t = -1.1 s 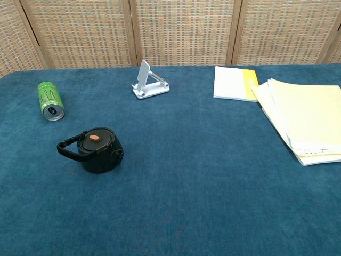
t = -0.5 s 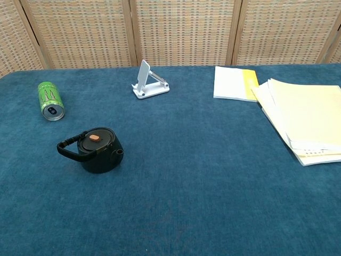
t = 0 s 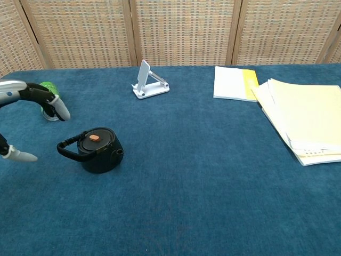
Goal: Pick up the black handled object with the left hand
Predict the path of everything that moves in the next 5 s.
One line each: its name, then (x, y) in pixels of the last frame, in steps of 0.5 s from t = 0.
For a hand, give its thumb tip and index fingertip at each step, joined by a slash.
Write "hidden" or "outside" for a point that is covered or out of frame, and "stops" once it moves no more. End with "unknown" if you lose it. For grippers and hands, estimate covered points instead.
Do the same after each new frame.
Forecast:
black teapot with handle: (96, 150) (96, 150) (96, 150) (96, 150) (95, 150) (94, 150) (95, 151) (88, 155) (61, 154) (46, 148) (37, 147)
left robot hand: (37, 159)/(69, 119) (59, 173)/(91, 137) (57, 187)/(90, 151) (52, 190)/(85, 155) (51, 194)/(81, 161) (52, 201)/(81, 169) (60, 197)/(79, 171) (66, 188)/(42, 156) (50, 158)/(14, 124) (45, 140)/(0, 111) (44, 125)/(0, 110)

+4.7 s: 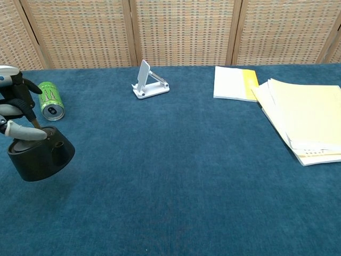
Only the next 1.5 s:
black teapot with handle: (39, 149) (36, 145) (30, 143) (15, 148)
left robot hand: (46, 135)/(0, 110) (42, 118)/(1, 110) (39, 105)/(1, 110) (39, 107)/(1, 112)

